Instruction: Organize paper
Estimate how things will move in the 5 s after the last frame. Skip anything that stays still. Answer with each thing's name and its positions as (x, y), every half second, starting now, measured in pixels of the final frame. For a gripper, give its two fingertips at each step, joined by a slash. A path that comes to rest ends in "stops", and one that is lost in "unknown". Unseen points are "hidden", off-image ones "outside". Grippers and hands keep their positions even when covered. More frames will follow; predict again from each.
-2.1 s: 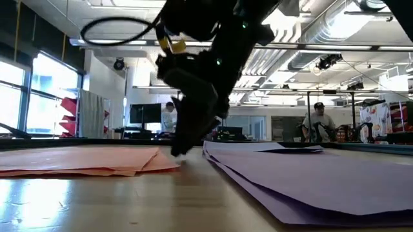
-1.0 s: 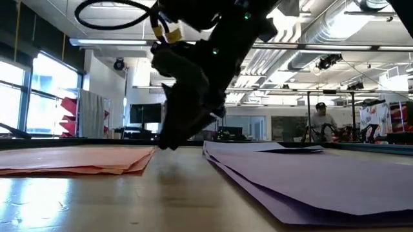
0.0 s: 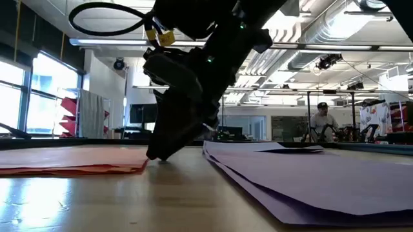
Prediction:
orange paper stack: (69, 160) (70, 160) (70, 160) (77, 158) (91, 155) (99, 153) (108, 151) (113, 150) stops
purple paper stack: (321, 183) (321, 183) (321, 183) (321, 183) (321, 183) (321, 183) (321, 183) (321, 183) (321, 183) (300, 190) (291, 192)
left gripper: outside outside outside (58, 150)/(63, 149) (89, 151)/(94, 150) (100, 146)/(105, 145) (112, 141)/(116, 141) (126, 127)/(129, 126) (115, 120)/(118, 118) (110, 116)/(114, 114) (112, 114)/(115, 113)
right gripper: (150, 159)/(163, 159) (157, 151)/(168, 152) (176, 122)/(185, 123) (200, 84)/(207, 86) (202, 83)/(209, 85) (204, 84)/(211, 85) (205, 84)/(212, 85) (232, 74)/(237, 75) (311, 130)/(317, 131) (318, 162)/(326, 166) (337, 148)/(345, 153)

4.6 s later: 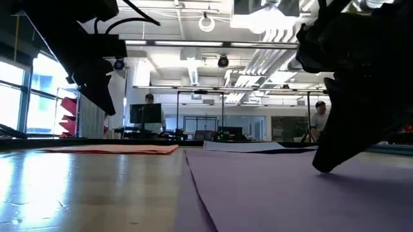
purple paper stack: (294, 191) (291, 192) (287, 192) (285, 192) (283, 192) (285, 192) (290, 191) (292, 191) (292, 191) (285, 193) (290, 193)
left gripper: (110, 115)/(114, 113) (112, 114)/(116, 113) (113, 114)/(117, 112) (124, 125)/(128, 123) (148, 154)/(154, 151) (170, 166)/(176, 163) (170, 165)/(176, 162) (140, 137)/(144, 135) (127, 88)/(131, 85) (121, 90)/(126, 87) (118, 53)/(122, 50)
right gripper: (316, 166)/(325, 171) (343, 144)/(351, 149) (370, 122)/(377, 126) (387, 108)/(392, 112) outside outside (346, 115)/(352, 119) (289, 140)/(296, 144) (312, 164)/(319, 170) (325, 169)/(334, 176) (330, 133)/(336, 139)

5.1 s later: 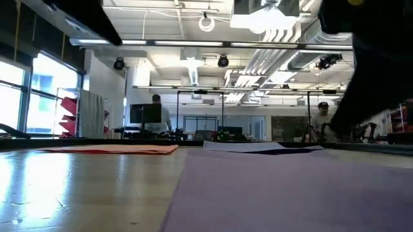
left gripper: (117, 45)/(121, 43) (89, 34)/(92, 31) (82, 34)/(84, 31) (98, 54)/(100, 50) (106, 60)/(107, 56) stops
right gripper: (331, 126)/(337, 131) (330, 83)/(333, 87) (310, 62)/(312, 65) (308, 59)/(310, 62) (311, 77)/(312, 81) (320, 86)/(322, 90) (322, 57)/(324, 61) (320, 59)/(322, 63) stops

